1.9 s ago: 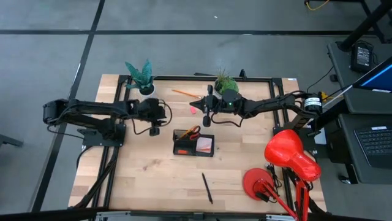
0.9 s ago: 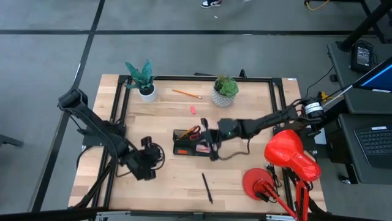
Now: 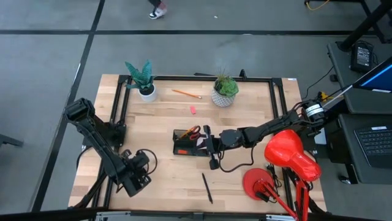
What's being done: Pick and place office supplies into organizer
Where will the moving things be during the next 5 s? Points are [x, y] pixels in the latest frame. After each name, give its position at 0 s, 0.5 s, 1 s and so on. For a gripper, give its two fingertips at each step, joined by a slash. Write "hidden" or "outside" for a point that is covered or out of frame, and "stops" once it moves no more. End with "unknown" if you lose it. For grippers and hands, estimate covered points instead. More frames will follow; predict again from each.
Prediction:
robot's left gripper: [141, 165]/[144, 169] [141, 166]/[146, 171] [142, 166]/[147, 171] [142, 165]/[146, 170] [142, 165]/[146, 170] [143, 166]/[146, 168] [144, 166]/[145, 168] [154, 163]/[154, 165] [169, 153]/[170, 156] [186, 152]/[186, 154] [181, 145]/[182, 147]
robot's right gripper: [191, 151]/[191, 151] [192, 151]/[192, 151] [192, 151]/[192, 151] [192, 151]/[192, 151] [192, 151]/[192, 151] [192, 151]/[192, 151] [192, 151]/[192, 151] [192, 151]/[192, 151] [205, 151]/[205, 151] [220, 149]/[220, 149] [223, 148]/[223, 148]

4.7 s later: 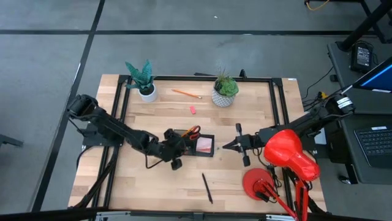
robot's left gripper: [187, 148]/[188, 150] [181, 145]/[182, 147] [180, 146]/[181, 148] [181, 145]/[183, 149] [184, 145]/[185, 149] [180, 147]/[180, 149] [169, 148]/[169, 148] [166, 145]/[166, 145] [168, 140]/[168, 140] [168, 137]/[168, 137] [169, 133]/[169, 133]

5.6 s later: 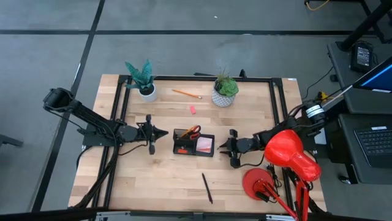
small blue paper clip: [218, 148] [218, 148] [218, 147] [219, 144] [216, 143] [205, 146] hidden hidden hidden hidden hidden
robot's left gripper: [169, 133]/[169, 133] [169, 133]/[169, 133] [169, 133]/[169, 133] [169, 133]/[169, 133] [169, 133]/[169, 133] [169, 139]/[169, 139] [165, 149]/[165, 149] stops
robot's right gripper: [220, 153]/[219, 148] [220, 151]/[220, 148] [220, 149]/[220, 149] [220, 148]/[220, 148] [219, 143]/[219, 143] [206, 147]/[206, 147] [192, 152]/[192, 152] [186, 149]/[186, 149] stops

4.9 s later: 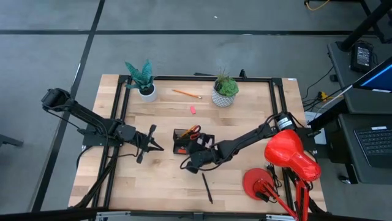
robot's left gripper: [164, 150]/[164, 150] [164, 150]/[164, 150] [165, 149]/[165, 150] [167, 145]/[167, 145] [172, 125]/[172, 125] [177, 104]/[177, 104] [181, 91]/[181, 91] [185, 91]/[185, 91] [188, 87]/[188, 90] stops
robot's right gripper: [187, 150]/[187, 150] [186, 152]/[188, 149] [191, 152]/[191, 152] [207, 142]/[207, 142] [213, 135]/[213, 135] [212, 132]/[212, 132] [211, 132]/[211, 132] [211, 130]/[211, 130] [211, 126]/[211, 126] [211, 122]/[211, 122] [211, 120]/[211, 120]

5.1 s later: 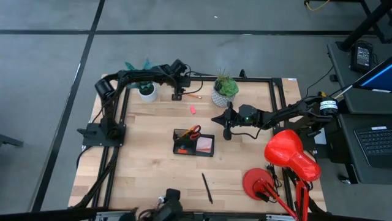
orange pencil: [187, 94] [187, 94] [187, 94] [187, 95] [186, 95] [186, 95] [184, 92] [183, 89] stops
robot's left gripper: [186, 86]/[185, 90] [187, 89]/[186, 94] [185, 92]/[184, 96] [183, 94]/[183, 98] [181, 97]/[180, 98] [181, 97]/[180, 97] [180, 92]/[180, 93] [182, 87]/[182, 87] [184, 84]/[184, 85] [184, 81]/[184, 82] [184, 81]/[184, 85]

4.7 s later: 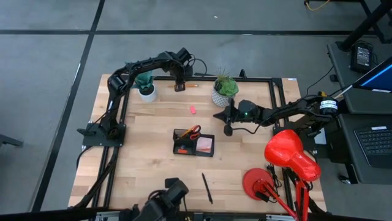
robot's left gripper: [184, 81]/[184, 83] [184, 81]/[184, 85] [182, 85]/[182, 89] [184, 86]/[184, 90] [182, 88]/[182, 91] stops

